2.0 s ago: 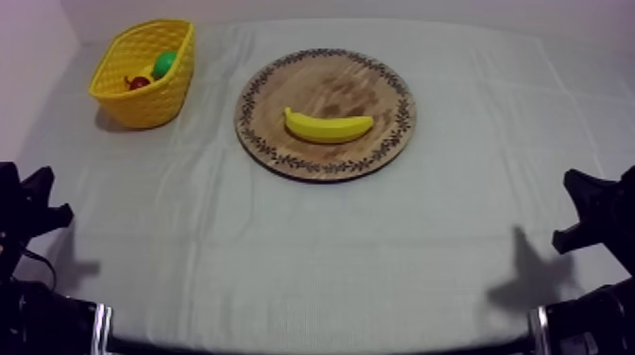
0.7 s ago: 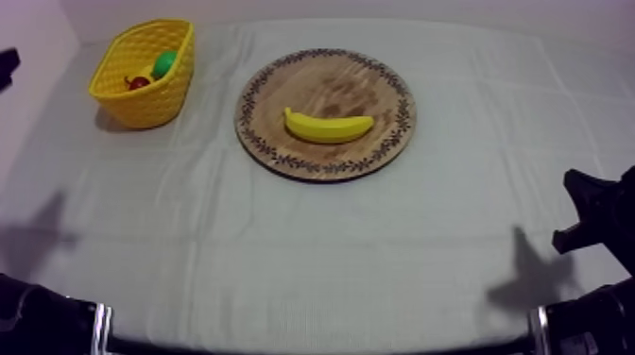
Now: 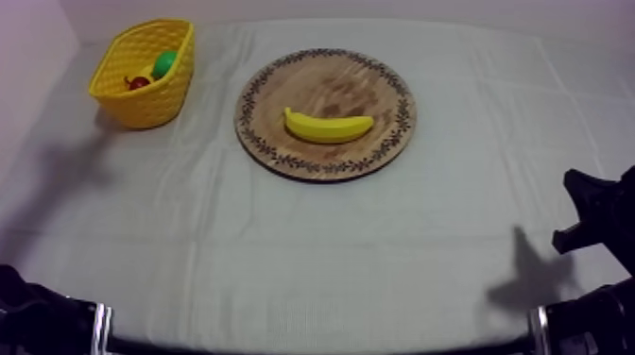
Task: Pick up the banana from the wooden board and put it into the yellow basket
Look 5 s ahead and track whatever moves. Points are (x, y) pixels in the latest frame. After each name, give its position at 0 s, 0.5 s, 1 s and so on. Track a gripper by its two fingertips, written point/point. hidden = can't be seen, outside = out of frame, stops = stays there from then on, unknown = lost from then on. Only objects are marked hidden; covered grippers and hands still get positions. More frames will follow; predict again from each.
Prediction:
yellow banana: (328, 128) (328, 128) (328, 128) (328, 128) (328, 128) (328, 128) (328, 128) (328, 128) (328, 127) (325, 117) (298, 70)
robot's left gripper: outside outside outside outside outside/(287, 39) (268, 11)/(292, 64) (280, 67)/(295, 114) (298, 89)/(308, 132) (309, 102)/(318, 142) (317, 110)/(322, 134) (311, 88)/(318, 106)

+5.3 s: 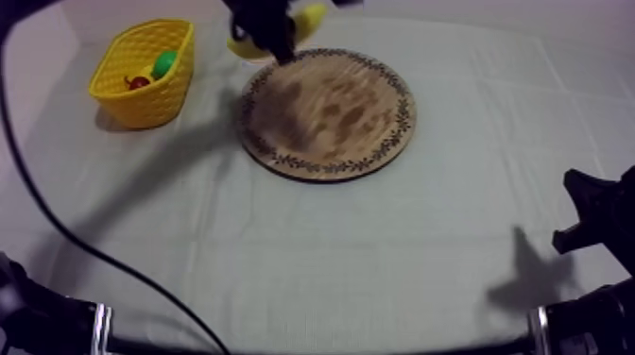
yellow banana: (278, 37) hidden (121, 10) (129, 34) (140, 63) (139, 79) stops
robot's left gripper: (273, 38)/(285, 55) outside outside (130, 31)/(148, 31) (130, 44)/(151, 44) (115, 35)/(152, 35) (92, 3)/(98, 3) (39, 6)/(40, 6) (8, 99)/(8, 99) (33, 164)/(34, 164) (49, 177)/(49, 177)

